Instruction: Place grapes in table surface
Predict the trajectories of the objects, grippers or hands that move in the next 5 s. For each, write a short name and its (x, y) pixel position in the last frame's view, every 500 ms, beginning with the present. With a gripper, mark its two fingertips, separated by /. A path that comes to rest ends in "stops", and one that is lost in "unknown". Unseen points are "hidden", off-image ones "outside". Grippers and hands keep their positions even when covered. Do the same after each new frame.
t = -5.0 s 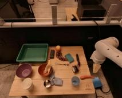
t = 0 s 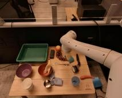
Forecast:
robot's right gripper: (68, 58)/(61, 48) (66, 58)/(60, 48) (65, 58)/(59, 48) (65, 58)/(59, 48) (65, 57)/(59, 48) (65, 58)/(58, 49) (65, 58)/(58, 49) (65, 58)/(58, 50) (65, 58)/(58, 50) (65, 58)/(58, 51) (65, 58)/(58, 51)

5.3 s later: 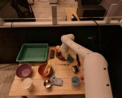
robot's right gripper: (65, 58)/(58, 51) (65, 59)/(57, 52) (65, 59)/(58, 52) (65, 59)/(57, 52) (65, 59)/(58, 53) (65, 59)/(58, 53) (64, 58)/(59, 54) (62, 56)/(61, 55) stops

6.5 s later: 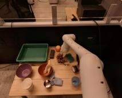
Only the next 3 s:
robot's right gripper: (62, 56)/(61, 55) (64, 58)/(59, 53) (63, 56)/(59, 53) (61, 53)/(61, 53) (63, 55)/(58, 51) (65, 56)/(56, 49) (65, 57)/(55, 51)

